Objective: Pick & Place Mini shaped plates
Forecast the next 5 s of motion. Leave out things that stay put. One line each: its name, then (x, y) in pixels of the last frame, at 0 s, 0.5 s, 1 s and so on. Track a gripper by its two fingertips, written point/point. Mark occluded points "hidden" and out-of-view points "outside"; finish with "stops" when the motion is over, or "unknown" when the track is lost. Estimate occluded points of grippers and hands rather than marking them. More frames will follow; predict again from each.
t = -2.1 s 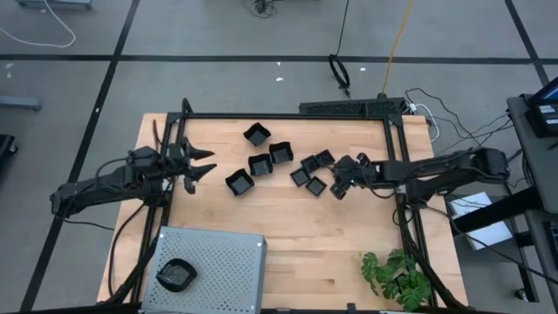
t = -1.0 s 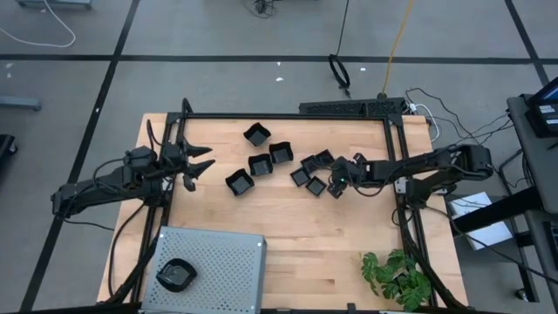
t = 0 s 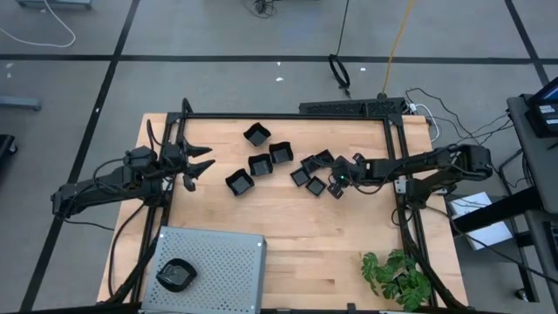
small black square plate: (338, 171) (326, 176) (314, 181) (287, 220) (260, 259) (252, 262) (248, 256) (244, 251) stops
robot's right gripper: (335, 174)/(336, 173) (332, 172)/(332, 172) (309, 181)/(309, 181) (285, 216)/(285, 216) (264, 266)/(264, 266) (255, 291)/(255, 291) (252, 283)/(252, 283) (251, 267)/(249, 262) (274, 226)/(275, 216) (314, 161)/(319, 153) (325, 148)/(331, 142)

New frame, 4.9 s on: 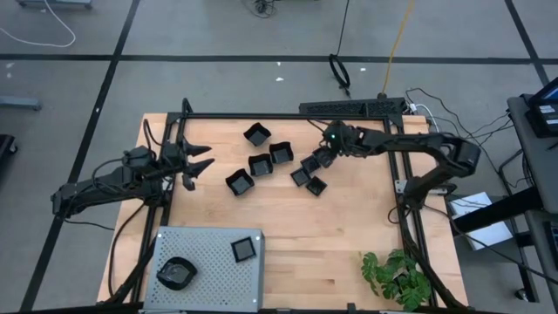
small black square plate: (323, 154) (322, 154) (320, 154) (320, 156) (320, 158) (319, 158) (311, 159) (297, 161) (291, 162) stops
robot's left gripper: (213, 148)/(215, 159) (212, 147)/(214, 158) (211, 144)/(213, 153) (215, 144)/(218, 151) (219, 143)/(223, 151) (219, 143)/(223, 151) (222, 143)/(225, 150) (252, 152)/(254, 161) (280, 152)/(285, 162) (281, 153)/(287, 164) (287, 155)/(292, 165)
robot's right gripper: (323, 147)/(329, 142) (324, 149)/(330, 144) (322, 151)/(327, 146) (323, 151)/(323, 150) (321, 152)/(324, 149) (324, 156)/(326, 154) (316, 145)/(316, 145) (298, 146)/(298, 146) (297, 156)/(297, 156) stops

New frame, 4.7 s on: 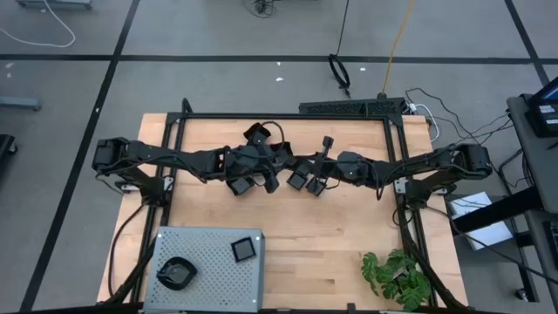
small black square plate: (290, 162) (287, 163) (285, 163) (282, 163) (250, 234) (245, 247) stops
robot's left gripper: (282, 154)/(287, 164) (284, 152)/(290, 162) (288, 157)/(288, 159) (278, 155)/(278, 155) (248, 218)/(248, 218) (248, 236)/(248, 237) (247, 241)/(247, 243) (245, 238)/(244, 244) (252, 213)/(250, 228) (268, 177)/(268, 188) (268, 168)/(269, 180)
robot's right gripper: (296, 157)/(296, 157) (296, 159)/(296, 159) (295, 159)/(295, 159) (300, 167)/(302, 161) (310, 166)/(311, 159) (309, 165)/(311, 159) (309, 165)/(311, 159) (309, 165)/(311, 159) (310, 167)/(312, 161) (322, 173)/(325, 169) (317, 180)/(320, 176)

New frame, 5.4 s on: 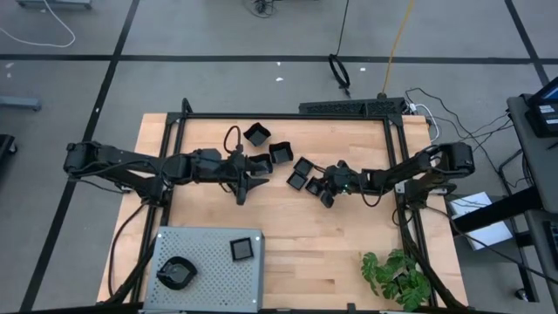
small black square plate: (315, 187) (312, 188) (307, 154) (308, 149) (307, 149) (307, 149) (306, 149) (281, 171) (248, 233) (242, 248) (243, 248)
robot's left gripper: (268, 169)/(269, 180) (268, 169)/(269, 180) (271, 163)/(273, 174) (293, 146)/(302, 160) (299, 145)/(306, 155) (299, 144)/(303, 150) (302, 146)/(302, 146) (294, 157)/(294, 158) (248, 219)/(248, 219) (238, 243)/(238, 243) (242, 238)/(242, 238)
robot's right gripper: (317, 183)/(318, 180) (313, 182)/(314, 182) (312, 149)/(312, 149) (314, 144)/(314, 144) (315, 144)/(315, 144) (314, 146)/(314, 146) (313, 152)/(314, 149) (319, 168)/(321, 164) (323, 165)/(325, 161) stops

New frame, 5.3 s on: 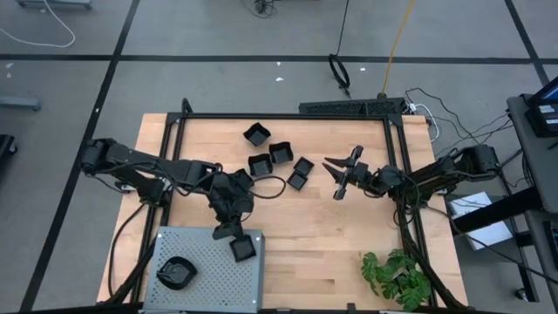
small black square plate: (303, 166) (303, 166) (303, 166) (303, 166) (303, 166) (303, 166) (303, 167) (302, 163) (299, 149) (293, 141) (292, 143)
robot's left gripper: (243, 237)/(242, 239) (244, 233)/(244, 235) (248, 178)/(248, 182) (248, 157)/(248, 160) (245, 153)/(245, 156) (246, 153)/(246, 156) (246, 149)/(246, 152) (246, 149)/(246, 152) (251, 147)/(252, 151) (274, 144)/(279, 154) (283, 141)/(288, 149)
robot's right gripper: (323, 163)/(324, 159) (322, 163)/(324, 159) (322, 163)/(324, 159) (321, 164)/(323, 161) (305, 163)/(308, 157) (303, 162)/(308, 153) (304, 163)/(307, 158) (303, 164)/(303, 164) (303, 138)/(303, 138) (298, 137)/(298, 137) (297, 142)/(297, 142)

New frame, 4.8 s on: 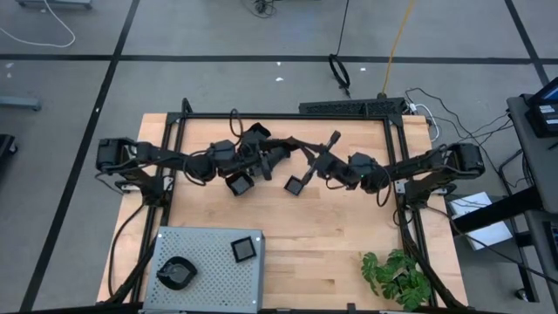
small black square plate: (292, 143) (291, 144) (285, 145) (262, 201) (241, 248) stops
robot's left gripper: (283, 141)/(288, 151) (285, 144)/(286, 146) (283, 143)/(283, 143) (255, 203)/(255, 203) (233, 239)/(233, 239) (239, 238)/(239, 238) (244, 237)/(244, 238) (241, 240)/(241, 241) (240, 236)/(240, 237) (250, 195)/(249, 197) (244, 153)/(244, 155)
robot's right gripper: (297, 141)/(297, 141) (296, 142)/(297, 142) (291, 158)/(296, 150) (295, 164)/(302, 152) (296, 157)/(304, 145) (296, 157)/(304, 145) (296, 157)/(304, 146) (296, 158)/(304, 147) (296, 158)/(304, 147) (296, 164)/(303, 153) (295, 178)/(300, 168)

